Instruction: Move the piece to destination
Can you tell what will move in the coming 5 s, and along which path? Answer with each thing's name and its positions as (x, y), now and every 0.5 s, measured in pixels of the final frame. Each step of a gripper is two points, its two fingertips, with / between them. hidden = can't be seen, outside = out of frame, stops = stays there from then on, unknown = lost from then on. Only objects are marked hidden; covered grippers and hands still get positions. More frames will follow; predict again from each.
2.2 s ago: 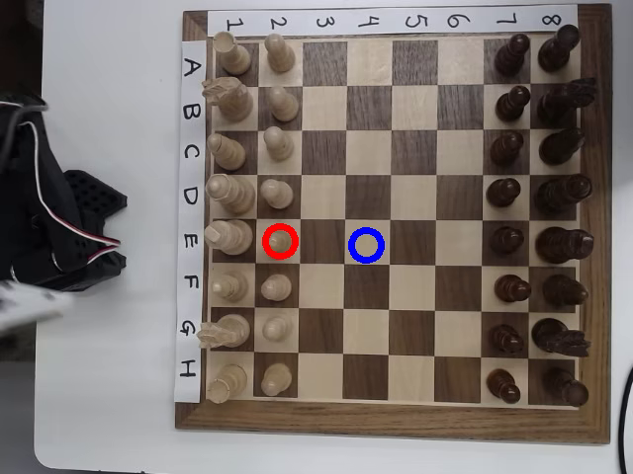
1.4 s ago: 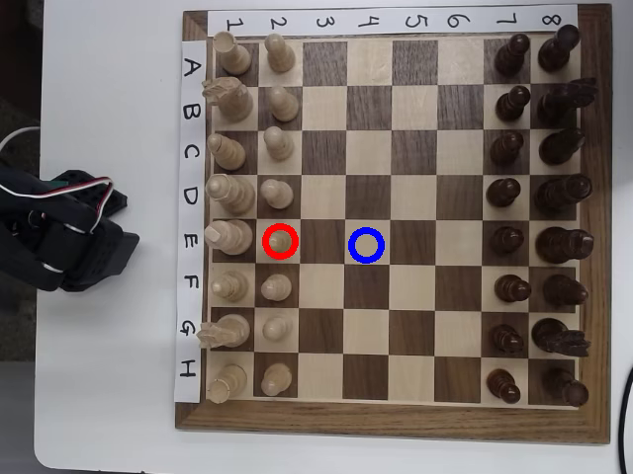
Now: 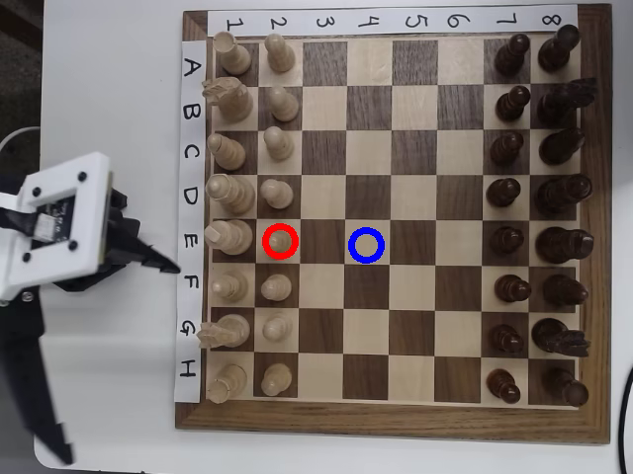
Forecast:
gripper: (187, 273)/(164, 424) (211, 284)/(206, 318) (239, 251)/(237, 288) (281, 248)/(278, 282) (291, 241)/(289, 272) (280, 240)/(278, 269) (270, 236)/(269, 266) (283, 233)/(282, 263) (282, 231)/(281, 256) (286, 230)/(285, 255) (286, 230)/(286, 251)

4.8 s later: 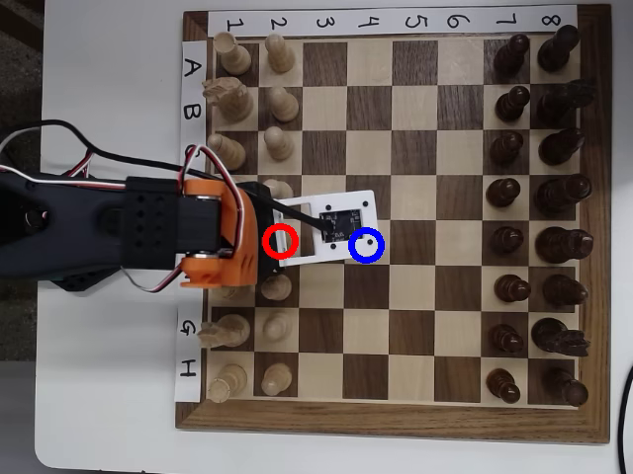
gripper: (286, 230)/(286, 254) (285, 229)/(285, 245) (285, 232)/(285, 244) (282, 229)/(282, 230) (290, 214)/(292, 250) (291, 219)/(293, 260) (282, 225)/(283, 266) (292, 226)/(294, 266) (270, 213)/(274, 247) (269, 217)/(271, 248) (265, 227)/(266, 256)

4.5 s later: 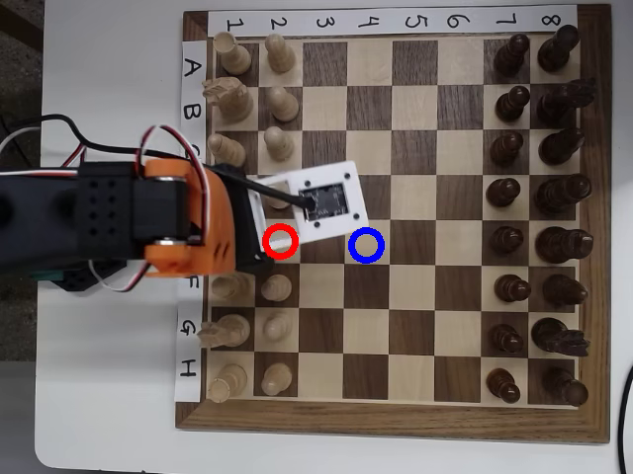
light wooden pawn: hidden hidden hidden hidden hidden hidden hidden (265, 247) (279, 237) (287, 228) (340, 226)
gripper: (269, 217)/(271, 248) (265, 227)/(266, 256) (258, 230)/(258, 258) (261, 237)/(260, 263) (262, 241)/(262, 262) (263, 242)/(262, 255) (262, 244)/(261, 255) (260, 241)/(259, 251) (273, 229)/(273, 240) (293, 221)/(293, 233) (342, 216)/(343, 228)

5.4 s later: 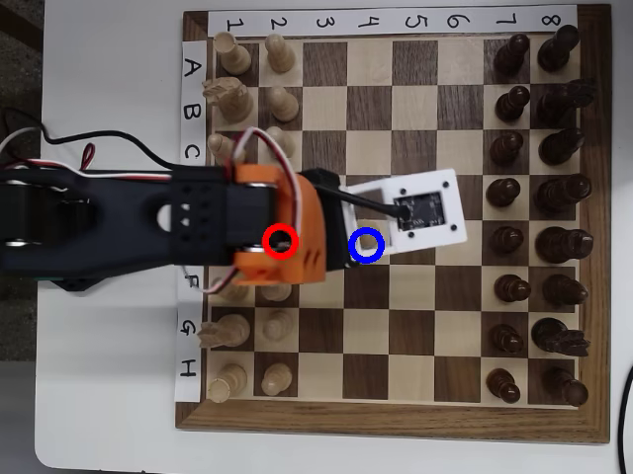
gripper: (364, 222)/(364, 234) (366, 231)/(366, 242) (370, 234)/(370, 245) (371, 236)/(371, 247) (371, 236)/(373, 259) (333, 232)/(336, 256) (276, 271)/(276, 271) (78, 448)/(78, 448) (9, 458)/(9, 458) (47, 421)/(47, 422) (80, 388)/(80, 388)

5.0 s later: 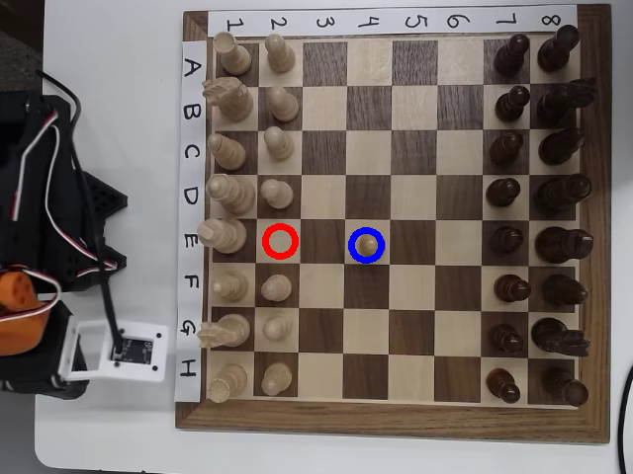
gripper: (80, 388)/(80, 388) (96, 389)/(96, 389) (95, 401)/(95, 401) (86, 401)/(86, 401) stops

